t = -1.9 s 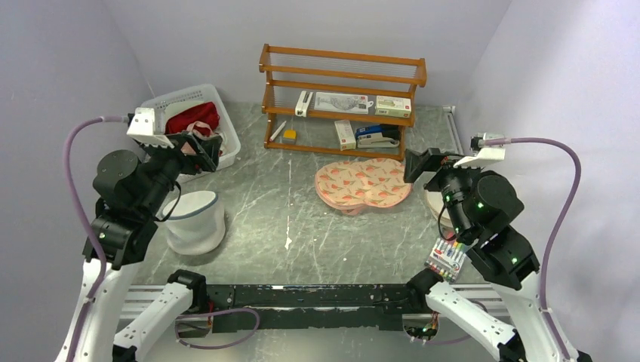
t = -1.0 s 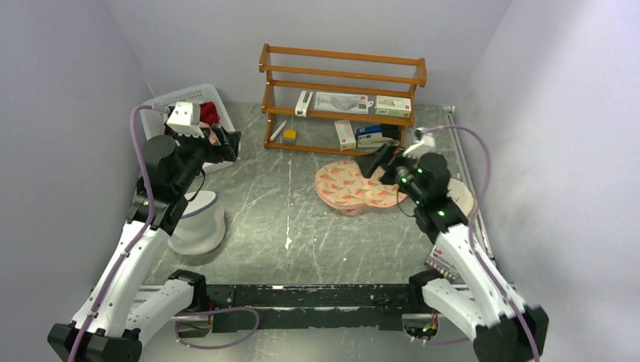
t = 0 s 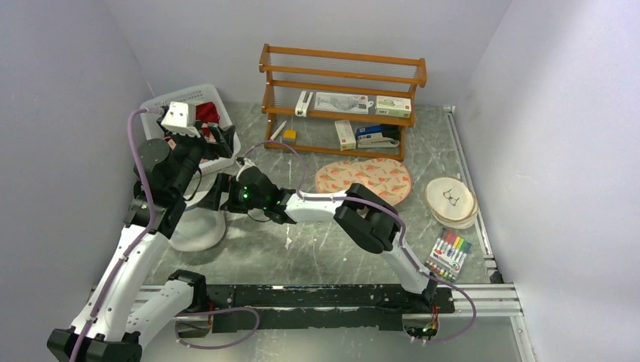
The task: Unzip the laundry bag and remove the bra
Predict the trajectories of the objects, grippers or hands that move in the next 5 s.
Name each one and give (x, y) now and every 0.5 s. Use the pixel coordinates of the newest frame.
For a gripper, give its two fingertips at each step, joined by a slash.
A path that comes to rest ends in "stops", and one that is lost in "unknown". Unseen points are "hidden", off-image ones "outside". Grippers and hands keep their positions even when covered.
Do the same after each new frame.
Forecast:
white mesh laundry bag: (196, 221) (197, 219) (197, 216) (243, 200) (288, 186) (281, 213) (282, 217) (282, 216) (271, 200) (251, 168) (275, 206)
robot's left gripper: (202, 121)/(233, 126) (207, 121)/(237, 127) (213, 123)/(242, 129) (211, 122)/(240, 128) (222, 125)/(249, 132) (240, 140)/(264, 145) (245, 209)/(258, 197) (256, 221)/(266, 199) (254, 209)/(255, 208) (234, 149)/(234, 149) (273, 205)/(273, 205)
robot's right gripper: (199, 204)/(220, 207) (206, 200)/(228, 203) (203, 190)/(222, 190) (229, 203)/(230, 203) (291, 179)/(291, 179) (288, 222)/(289, 222) (292, 228)/(293, 227) (291, 224)/(293, 223) (290, 225)/(300, 220) (306, 199)/(324, 194) (312, 200)/(333, 196)

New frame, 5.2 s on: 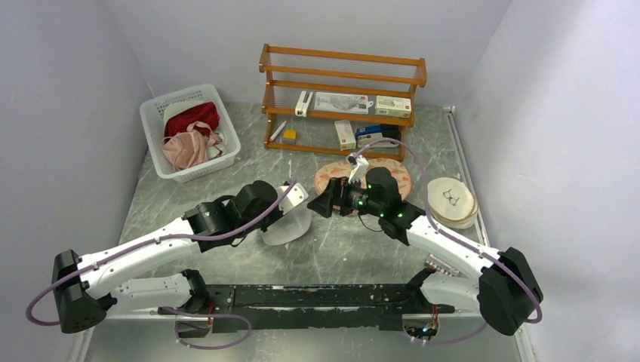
white mesh laundry bag: (284, 219) (285, 220) (286, 221) (286, 221) (291, 224) (291, 227) (290, 227) (287, 228) (285, 230) (279, 237) (284, 236)
robot's left gripper: (276, 206)/(276, 206) (278, 211)/(278, 211) (279, 211)/(279, 211) (279, 211)/(279, 211) (278, 205)/(289, 223) (286, 212)/(303, 222) (292, 216)/(292, 216) (285, 215)/(285, 215) (280, 212)/(293, 225) (283, 213)/(297, 231) (286, 219)/(289, 222)
robot's right gripper: (308, 204)/(326, 199) (298, 205)/(303, 201) (294, 202)/(296, 200) (295, 204)/(295, 203) (300, 201)/(300, 201) (300, 216)/(300, 216) (300, 215)/(300, 215) (308, 199)/(308, 199) (305, 209)/(306, 209) (291, 223)/(291, 223) (297, 217)/(297, 217)

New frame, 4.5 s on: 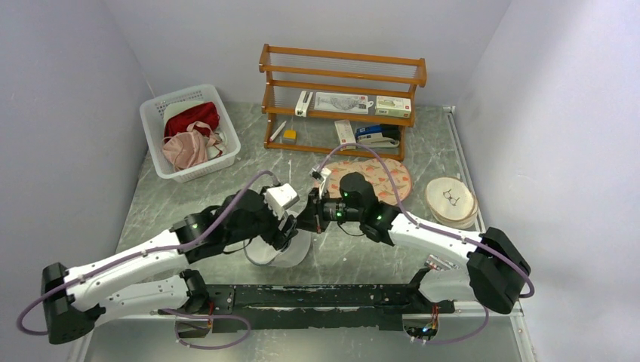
white mesh laundry bag: (279, 237) (284, 236) (289, 235) (286, 226) (285, 223) (281, 229) (280, 232) (279, 236) (280, 238) (288, 233) (281, 242)
black bra: hidden hidden hidden (281, 218) hidden hidden hidden hidden (274, 232) (284, 230) (274, 236)
robot's left gripper: (283, 213)/(297, 231) (286, 219)/(288, 222) (286, 216)/(286, 216) (270, 202)/(270, 202) (270, 208)/(280, 215) (276, 213)/(278, 214) (276, 210)/(276, 210) (273, 208)/(287, 220) (277, 212)/(277, 212) (278, 208)/(278, 208) (273, 209)/(279, 215)
robot's right gripper: (291, 224)/(291, 223) (297, 217)/(297, 217) (310, 212)/(310, 212) (297, 192)/(297, 192) (292, 203)/(292, 203) (283, 222)/(284, 221) (300, 203)/(300, 203) (291, 212)/(291, 212) (286, 214)/(286, 213) (300, 205)/(300, 204) (283, 217)/(283, 216)

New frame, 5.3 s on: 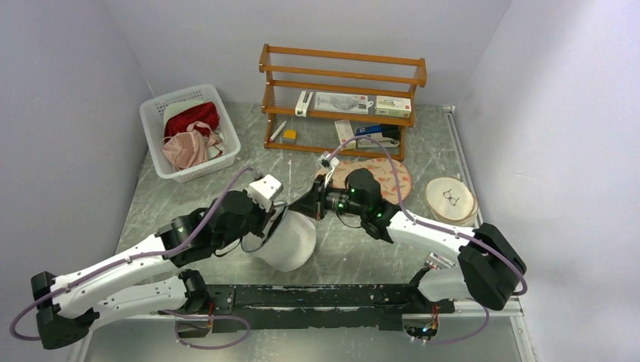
white mesh laundry bag: (279, 237) (286, 233) (279, 241) (283, 236) (285, 233) (280, 231) (279, 230) (277, 227) (272, 228) stops
black bra: (274, 228) (281, 235) (274, 234) (282, 237) (287, 234) (281, 233) (281, 230) (288, 221) stops
robot's left gripper: (274, 209)/(274, 209) (268, 204)/(272, 206) (270, 207)/(275, 211) (271, 208)/(271, 208) (271, 210)/(271, 210) (259, 202)/(259, 202) (258, 203)/(258, 203) (245, 199)/(245, 200) (212, 196)/(244, 197) (249, 198)/(275, 210) (270, 212)/(286, 224)
robot's right gripper: (290, 205)/(290, 205) (294, 204)/(294, 204) (281, 217)/(281, 216) (288, 204)/(288, 204) (287, 205)/(288, 205) (301, 212)/(317, 202) (292, 240)/(317, 227) (316, 223)/(318, 223) (312, 223)/(313, 222) (308, 223)/(309, 223) (304, 224)/(305, 223)

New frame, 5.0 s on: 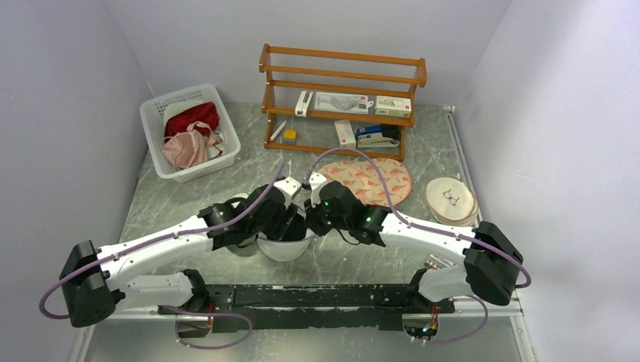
black bra: (286, 225) (286, 227) (282, 219) (279, 212) (269, 188) (257, 156) (213, 127) (191, 119) (197, 133) (196, 138) (194, 139)
robot's left gripper: (270, 212)/(287, 224) (274, 217)/(285, 225) (279, 209)/(279, 209) (277, 203)/(277, 203) (258, 113)/(258, 113) (246, 96)/(246, 96) (187, 55)/(187, 55) (172, 58)/(172, 58) (197, 123)/(197, 123) (201, 132)/(204, 130) (184, 117)/(210, 109)
robot's right gripper: (304, 223)/(305, 223) (305, 223)/(305, 223) (304, 222)/(304, 222) (307, 222)/(308, 222) (309, 220)/(310, 220) (310, 216)/(312, 215) (309, 214)/(312, 212) (307, 215)/(311, 213) stops

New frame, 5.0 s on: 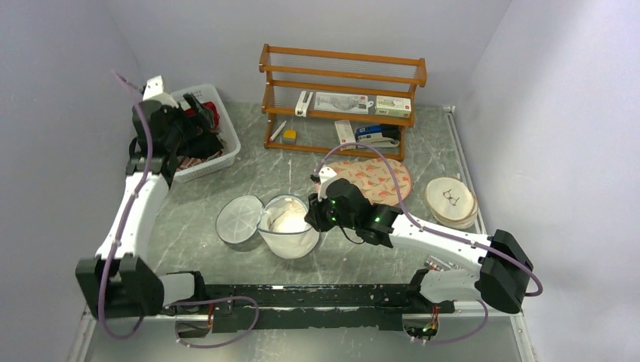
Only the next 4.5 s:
white bra: (289, 221) (289, 221) (289, 221) (290, 224) (289, 224) (290, 218) (291, 208) (277, 172) (251, 133) (209, 94)
robot's left gripper: (186, 121)/(212, 113) (242, 189)/(258, 187) (287, 218)/(290, 218) (286, 213)/(299, 213) (297, 207)/(297, 207) (291, 212)/(291, 212) (290, 193)/(290, 193) (265, 134)/(265, 134) (238, 81)/(238, 81) (185, 12)/(185, 12)

